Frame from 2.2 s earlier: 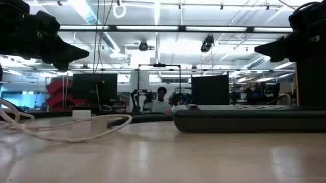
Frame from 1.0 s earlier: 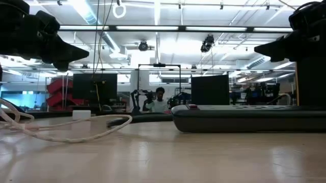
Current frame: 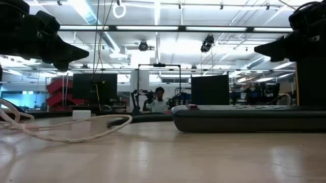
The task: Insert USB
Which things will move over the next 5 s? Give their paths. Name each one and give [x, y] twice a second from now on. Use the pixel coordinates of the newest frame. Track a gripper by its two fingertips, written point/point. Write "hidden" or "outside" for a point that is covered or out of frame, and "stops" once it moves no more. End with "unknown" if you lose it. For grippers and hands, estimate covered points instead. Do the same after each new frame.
robot's left gripper: [88, 55]/[88, 55] [88, 55]/[88, 55] [88, 55]/[88, 55] [88, 55]/[88, 55] [88, 55]/[88, 55] [88, 51]/[88, 51] [87, 21]/[87, 21] [89, 26]/[89, 26] [84, 66]/[86, 65] [76, 99]/[82, 100] [76, 105]/[82, 107]

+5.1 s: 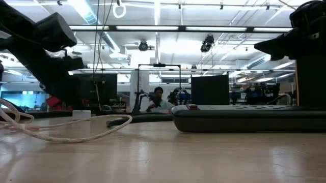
white USB wall charger: [81, 115] [81, 116] [92, 109] [113, 86] [127, 69] [132, 72] [137, 72] [152, 73] stops
robot's left gripper: [77, 106]/[82, 109] [79, 118]/[83, 121] [89, 114]/[90, 117] [119, 83]/[120, 85] [131, 62]/[132, 66] [134, 76]/[134, 81] [139, 71]/[140, 76] [153, 71]/[155, 78] [154, 71]/[155, 78] [154, 70]/[155, 77] [149, 64]/[151, 73]
robot's right gripper: [256, 47]/[255, 47] [256, 45]/[255, 46] [256, 43]/[255, 44] [256, 40]/[255, 41] [262, 7]/[261, 8] [256, 12]/[256, 13] [229, 47]/[229, 48] [194, 62]/[195, 64] [157, 62]/[160, 71] [146, 69]/[150, 77] [147, 68]/[148, 72]

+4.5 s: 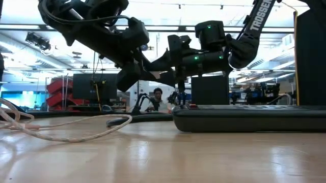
white USB wall charger: [152, 73] [154, 72] [166, 73] [180, 56] [187, 44] [187, 44] [187, 44] [187, 44] [186, 45] [184, 47] hidden
pink braided USB cable: [48, 126] [48, 126] [48, 126] [48, 126] [48, 126] [48, 126] [48, 126] [47, 125] [46, 124] [44, 107] [46, 103]
robot's left gripper: [154, 70]/[155, 77] [149, 64]/[151, 73] [125, 60]/[128, 66] [98, 78]/[93, 77] [36, 74]/[23, 66] outside outside outside outside [43, 63]/[43, 63] [49, 64]/[49, 64]
robot's right gripper: [146, 69]/[150, 77] [147, 68]/[148, 72] [161, 70]/[160, 75] [182, 46]/[178, 50] [184, 40]/[179, 45] [184, 40]/[179, 45] [184, 40]/[179, 45] [184, 40]/[179, 45] [183, 40]/[179, 45] [180, 42]/[176, 47] [181, 107]/[180, 109]

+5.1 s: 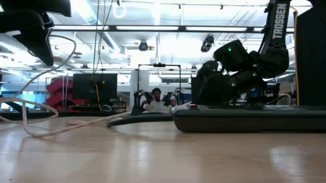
pink braided USB cable: [47, 103] [45, 105] [61, 102] [75, 100] [85, 101] [81, 103] [84, 105] [85, 105] [86, 106] stops
robot's left gripper: [51, 64]/[51, 64] [48, 74]/[48, 74] [64, 69]/[64, 69] [100, 58]/[100, 58] [123, 70]/[123, 70] [137, 69]/[137, 69] [143, 76]/[143, 76] [144, 75]/[144, 75] [139, 78]/[139, 78] [129, 55]/[127, 54] [94, 78]/[91, 76]
robot's right gripper: [183, 113]/[183, 114] [185, 116]/[185, 117] [181, 78]/[179, 83] [164, 56]/[164, 60] [143, 63]/[143, 66] [142, 63]/[143, 66] [143, 70]/[144, 73] [143, 71]/[143, 72] [144, 73]/[144, 73] [147, 79]/[147, 79] [147, 78]/[147, 78]

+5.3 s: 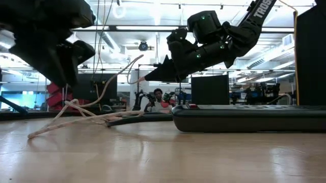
pink braided USB cable: [89, 107] [89, 107] [102, 100] [122, 66] [119, 59] [103, 82] [98, 98] [102, 104] [105, 104] stops
robot's left gripper: [75, 87]/[64, 86] [78, 100]/[64, 104] [76, 114]/[66, 118] [117, 20]/[117, 20] outside [96, 54]/[96, 54] [90, 61]/[92, 63] [116, 59]/[118, 55] [123, 62]/[124, 56] [137, 58]/[138, 52] [147, 58]/[148, 53]
robot's right gripper: [147, 78]/[147, 78] [146, 78]/[146, 78] [146, 78]/[146, 78] [149, 85]/[149, 85] [147, 80]/[147, 80] [144, 54]/[144, 54] [145, 52]/[145, 52] [141, 49]/[141, 49] [142, 44]/[142, 44] stops

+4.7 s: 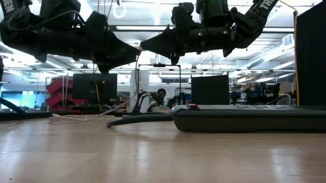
pink braided USB cable: [106, 104] [106, 104] [100, 106] [89, 109] [94, 108] [87, 110] [97, 108] [88, 110] stops
robot's left gripper: [139, 59]/[140, 53] [147, 59]/[148, 56] [144, 68]/[144, 68] [130, 88]/[130, 88] [141, 76]/[141, 76] [135, 95]/[135, 95] [146, 87]/[146, 87] [136, 94]/[136, 94] stops
robot's right gripper: [142, 46]/[142, 46] [142, 48]/[142, 48] [145, 58]/[145, 58] [150, 66]/[151, 70] [149, 65]/[150, 71] [158, 76]/[159, 81] [154, 70]/[155, 75] [144, 64]/[145, 68] [142, 80]/[144, 84] [138, 83]/[140, 86] [139, 85]/[140, 86]

